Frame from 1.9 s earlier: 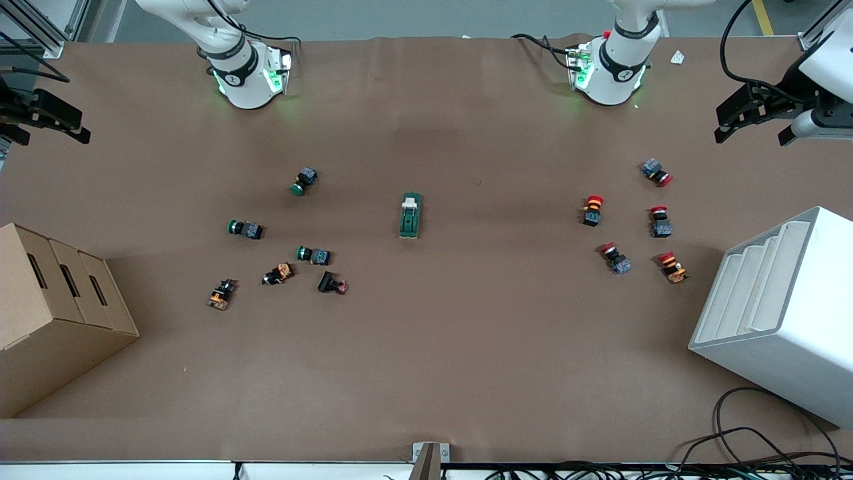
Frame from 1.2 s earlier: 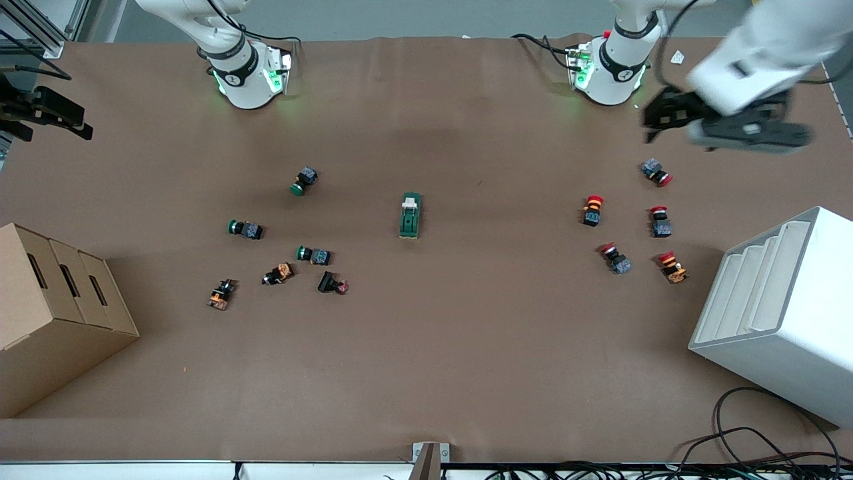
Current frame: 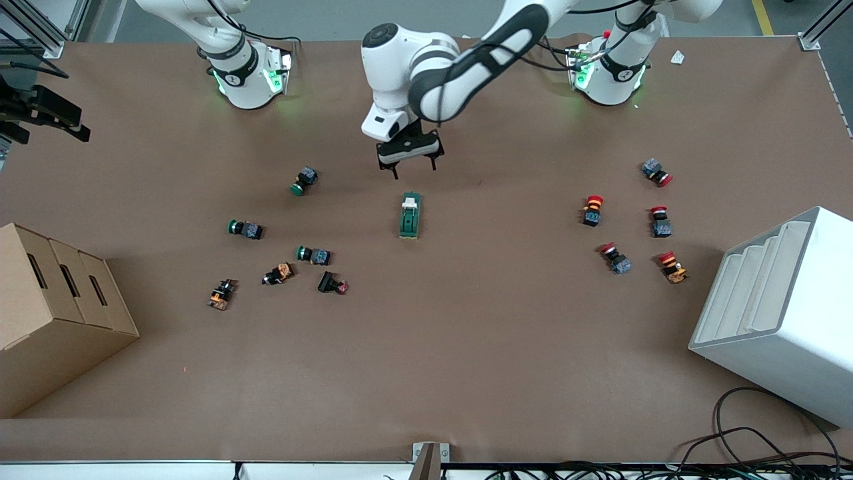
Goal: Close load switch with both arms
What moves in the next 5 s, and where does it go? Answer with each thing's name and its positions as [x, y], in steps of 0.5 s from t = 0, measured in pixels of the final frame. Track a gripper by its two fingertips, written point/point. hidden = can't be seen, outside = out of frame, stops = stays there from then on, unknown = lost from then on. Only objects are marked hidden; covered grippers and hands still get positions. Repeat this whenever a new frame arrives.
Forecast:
robot's left gripper: [397, 177]/[432, 168] [387, 185]/[419, 183] [396, 195]/[427, 194] stops
robot's right gripper: [29, 138]/[87, 136] [28, 140]/[85, 138] [45, 161]/[99, 159] [106, 169]/[153, 179] [231, 171]/[267, 195] [325, 180]/[354, 206] [372, 192]/[396, 217] [392, 195]/[414, 217] [402, 197]/[422, 219] [407, 198]/[426, 220] [409, 200]/[427, 222]

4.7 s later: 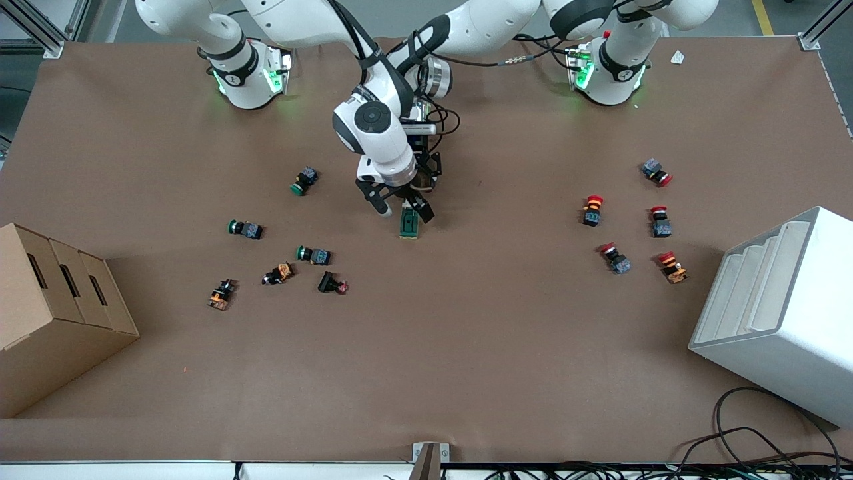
white lever of the green load switch: [409, 204] hidden hidden hidden hidden hidden hidden hidden hidden [408, 231] [408, 231]
robot's right gripper: [408, 199]/[427, 220] [409, 201]/[427, 223] [404, 217]/[421, 242] [405, 220]/[422, 246] [405, 221]/[422, 247] [408, 227]/[425, 253] [409, 232]/[427, 258] [409, 237]/[426, 262] [409, 240]/[426, 264] [395, 247]/[413, 272] [348, 254]/[375, 281]

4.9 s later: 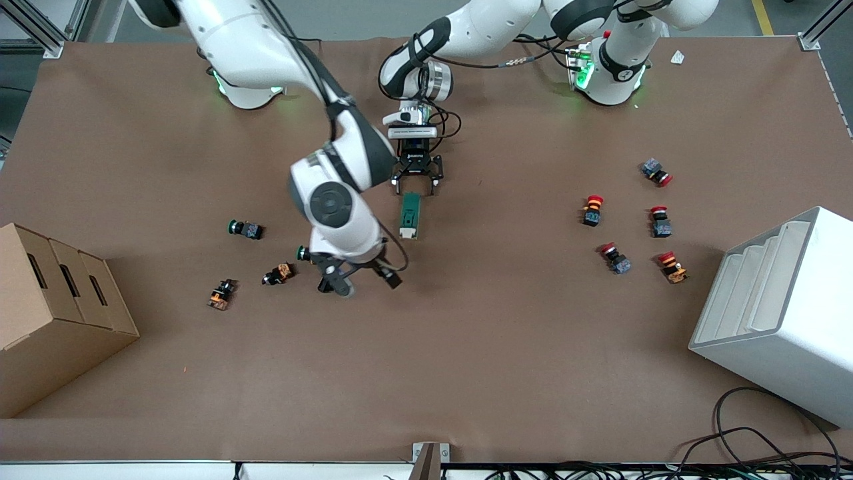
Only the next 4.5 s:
robot's left gripper: [400, 196]/[431, 196] [389, 187]/[421, 180] [385, 183]/[422, 168] [445, 194]/[492, 178] [563, 235]/[615, 221] [664, 210]/[722, 203] [709, 169]/[768, 170] [709, 147]/[768, 149] stops
robot's right gripper: [368, 253]/[392, 280] [266, 252]/[303, 270] [150, 238]/[196, 242] [88, 222]/[135, 224] [70, 216]/[120, 218] [53, 209]/[104, 212] [47, 208]/[98, 211] [43, 199]/[95, 203] [36, 159]/[89, 162] [26, 136]/[81, 138]

